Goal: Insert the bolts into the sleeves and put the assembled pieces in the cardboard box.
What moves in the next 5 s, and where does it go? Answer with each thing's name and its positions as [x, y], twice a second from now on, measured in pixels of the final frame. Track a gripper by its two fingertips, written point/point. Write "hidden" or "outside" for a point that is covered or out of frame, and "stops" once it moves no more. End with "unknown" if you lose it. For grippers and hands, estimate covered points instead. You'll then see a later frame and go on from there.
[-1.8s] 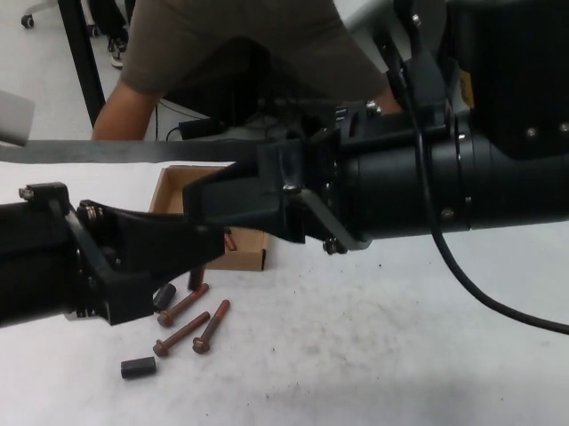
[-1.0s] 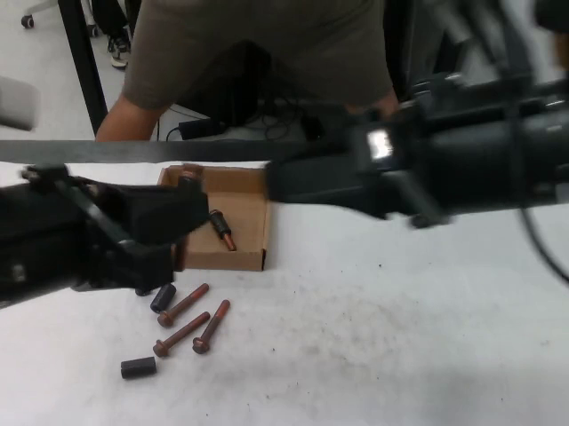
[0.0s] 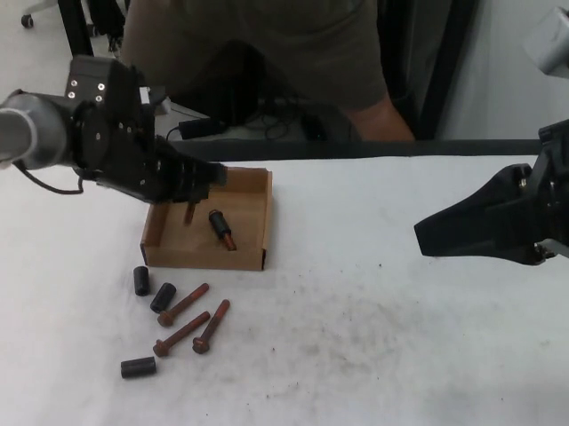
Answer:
rusty bolt: [194, 201] [203, 229] stops
robot's left gripper: [192, 193]/[207, 193] [181, 227]/[204, 225] [195, 210]/[214, 207] [136, 181]/[160, 179] [27, 217]/[57, 217] outside outside outside outside stops
robot's right gripper: [429, 242]/[429, 241] [433, 236]/[433, 236] [433, 236]/[433, 236] [437, 246]/[438, 246] [420, 245]/[421, 245] [303, 271]/[308, 252] [229, 315]/[220, 293] [230, 321]/[214, 300] [228, 345]/[210, 326] [218, 344]/[199, 326] [221, 347]/[208, 335]

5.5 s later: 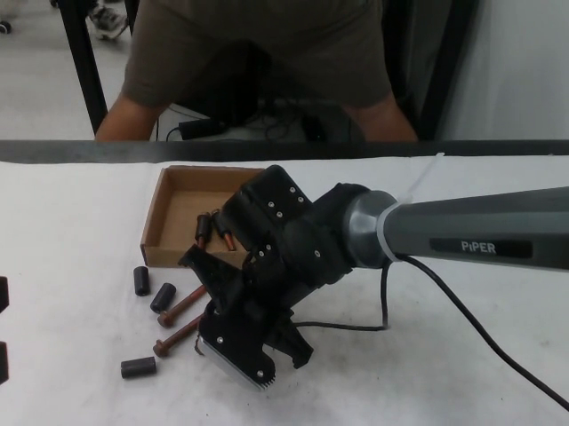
rusty bolt: [212, 329] hidden hidden hidden [410, 288] [417, 301] [418, 304] [420, 305] [422, 307] [424, 308] [400, 287]
black sleeve: [139, 367] [139, 367] [139, 367] [139, 367] [139, 367] [139, 367] [139, 367] [140, 368] [141, 370] [143, 371] [167, 335]
robot's left gripper: outside outside outside/[20, 307] outside/[20, 333] [118, 357]/[131, 330] [139, 389]/[147, 360] [123, 379]/[129, 351] [133, 375]/[137, 347] [134, 385]/[138, 358] [141, 385]/[143, 363] [156, 377]/[165, 356]
robot's right gripper: [220, 345]/[210, 336] [219, 334]/[213, 327] [233, 282]/[232, 270] [321, 264]/[323, 251] [396, 283]/[398, 268] [405, 296]/[407, 281] [404, 298]/[406, 282] [404, 298]/[406, 282] [404, 298]/[406, 282] [408, 302]/[409, 287] [423, 300]/[424, 285]

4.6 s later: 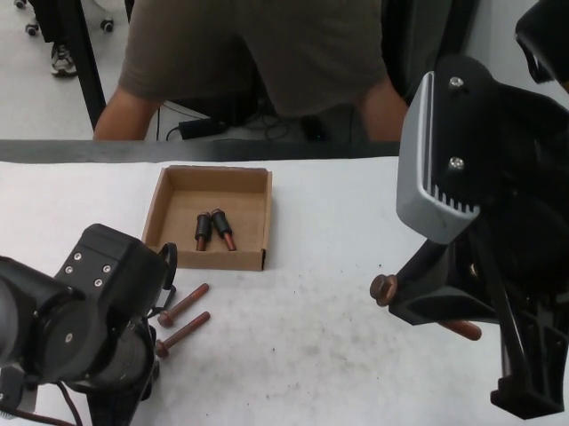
rusty bolt: [424, 309] [394, 282] [365, 255] [242, 196] [209, 171] [203, 163] [197, 164] [204, 154] [198, 158] [199, 163] [200, 174]
black sleeve: [143, 371] [173, 326] [203, 281] [198, 294] [205, 249] [207, 233] [203, 230] [203, 224] [202, 223] [201, 219] [201, 214]
robot's left gripper: [141, 384]/[144, 363] [156, 372]/[168, 353] [197, 276]/[215, 284] [185, 290]/[201, 306] [196, 238]/[214, 250] [195, 228]/[213, 238] [193, 224]/[211, 233] [192, 219]/[211, 227] [192, 219]/[211, 227] [191, 218]/[210, 226] [189, 209]/[208, 217]
robot's right gripper: [412, 305]/[413, 289] [423, 300]/[424, 285] [351, 244]/[357, 232] [223, 168]/[234, 164] [206, 149]/[218, 150] [200, 136]/[212, 138] [193, 138]/[206, 139] [203, 125]/[216, 126] [195, 130]/[209, 131] [192, 139]/[206, 139] [204, 139]/[219, 138]

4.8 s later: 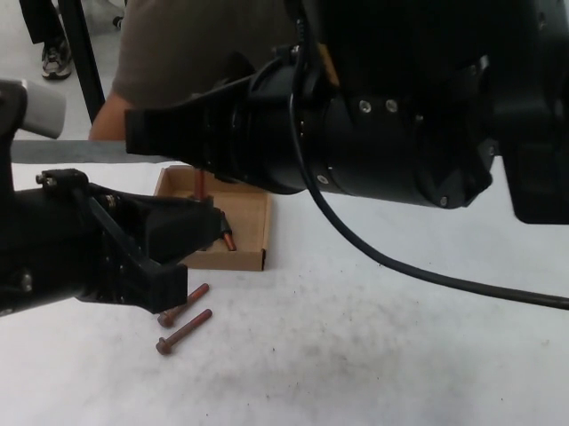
rusty bolt: [200, 166] [200, 186] [199, 209] [193, 210] [184, 180] [191, 180] [193, 213] [184, 224] [186, 222] [191, 222] [191, 222]
black sleeve: [201, 217] [201, 211] [200, 210] [192, 198] [184, 170] [186, 154] hidden [186, 218] [188, 216] [194, 217] [194, 217]
robot's left gripper: [189, 210]/[208, 218] [189, 205]/[209, 212] [191, 200]/[210, 208] [186, 198]/[206, 205] [169, 156]/[189, 161] [192, 153]/[207, 156] [189, 198]/[203, 199] [178, 215]/[205, 214] [186, 146]/[189, 146] [93, 158]/[95, 158] outside
robot's right gripper: [197, 129]/[212, 129] [200, 158]/[215, 157] [200, 180]/[214, 178] [169, 182]/[248, 167] [349, 213]/[398, 186] [441, 239]/[442, 239] [449, 244]/[450, 244] [449, 244]/[450, 244] [449, 244]/[450, 244] [450, 244]/[450, 244] [387, 242]/[387, 241]

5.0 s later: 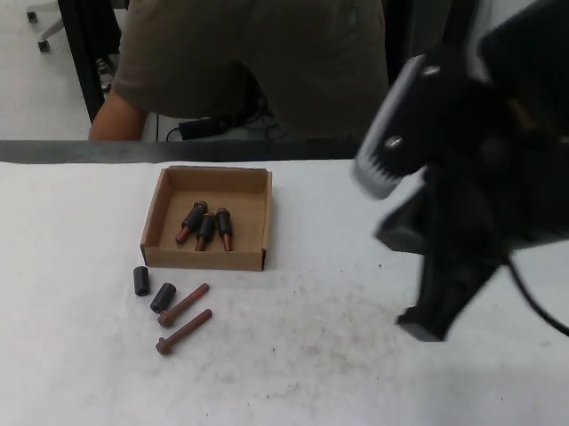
rusty bolt: [184, 332] [184, 332] hidden hidden hidden hidden hidden hidden [203, 306] [280, 294] [331, 302]
robot's left gripper: outside outside outside outside outside outside outside outside outside [12, 302]/[14, 302] [104, 269]/[124, 267]
robot's right gripper: [387, 242]/[387, 241] [256, 278]/[256, 250] [190, 312]/[181, 288] [181, 347]/[167, 326] [192, 344]/[176, 325] [193, 343]/[177, 324] [188, 338]/[182, 330] [201, 333]/[195, 325] [200, 325]/[197, 313] [269, 258]/[271, 243] [341, 312]/[344, 297]

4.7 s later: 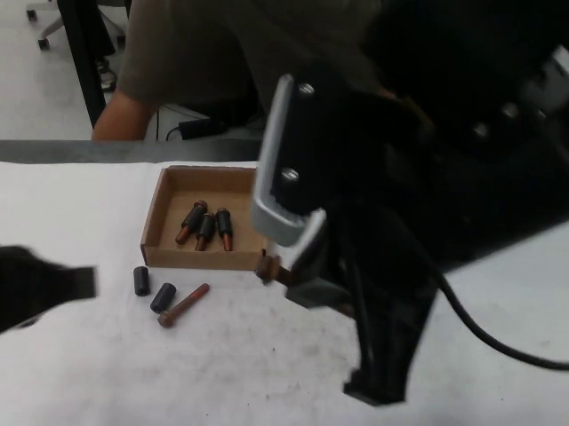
rusty bolt: [310, 289] [344, 310] [349, 305] [371, 278] [378, 269] [374, 255] [366, 239] [338, 213] [222, 147] [191, 119] [188, 111]
black sleeve: [141, 280] [141, 280] [141, 280] [141, 280] [141, 280] [150, 271] [162, 258] [173, 259] [183, 253] [181, 202] [177, 188]
robot's left gripper: [68, 274]/[69, 274] [113, 291]/[138, 287] [124, 264]/[148, 262] [131, 285]/[154, 282] [122, 285]/[145, 282] [128, 287]/[146, 284] [116, 268]/[135, 269] [156, 246]/[174, 253] [170, 249]/[186, 255] [172, 194]/[188, 200] [166, 187]/[183, 192]
robot's right gripper: [304, 287]/[308, 272] [342, 312]/[345, 296] [351, 302]/[355, 286] [370, 279]/[374, 265] [379, 270]/[383, 256] [387, 262]/[391, 249] [388, 257]/[392, 244] [322, 204]/[331, 195] [203, 132]/[213, 134] [193, 107]/[204, 111] [191, 100]/[202, 105]

